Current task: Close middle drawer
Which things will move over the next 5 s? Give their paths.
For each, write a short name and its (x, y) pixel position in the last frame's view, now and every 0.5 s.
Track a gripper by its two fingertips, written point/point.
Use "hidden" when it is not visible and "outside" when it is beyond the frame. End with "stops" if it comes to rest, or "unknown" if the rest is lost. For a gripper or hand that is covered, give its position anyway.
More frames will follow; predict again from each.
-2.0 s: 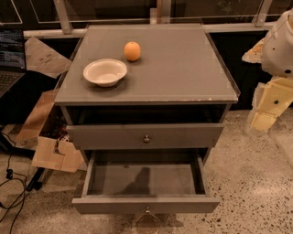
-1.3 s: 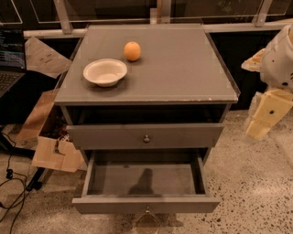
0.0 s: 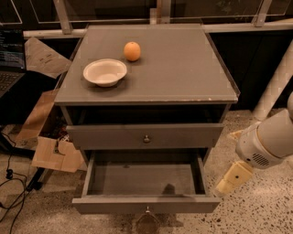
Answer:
robot gripper: (217, 193)/(228, 136) (216, 195)/(227, 138) (213, 206)/(225, 150) (210, 214)/(222, 164) (206, 211)/(215, 176) (207, 200)/(210, 185) (208, 194)/(209, 191) (207, 197)/(207, 193) (206, 203)/(207, 199) (205, 210)/(206, 207) (205, 214)/(205, 211)

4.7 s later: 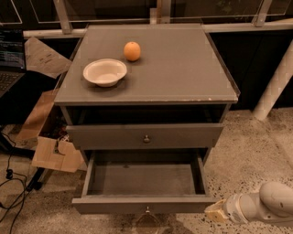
gray wooden drawer: (146, 181) (146, 181) (146, 179) (146, 177) (146, 175) (146, 172) (146, 169) (146, 166) (146, 163) (146, 159) (146, 156)
robot gripper: (205, 213)/(206, 209) (204, 215)/(205, 212) (202, 212)/(203, 209) (199, 206)/(200, 204) (199, 204)/(200, 201) (198, 200)/(199, 197) (197, 195)/(197, 193) (195, 190)/(196, 188) (191, 184)/(192, 181) (187, 176)/(188, 174) (187, 173)/(187, 171)

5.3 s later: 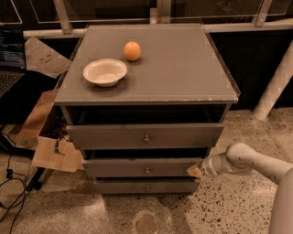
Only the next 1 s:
robot gripper: (187, 172)/(188, 170) (189, 183)/(192, 175) (190, 193)/(196, 180)

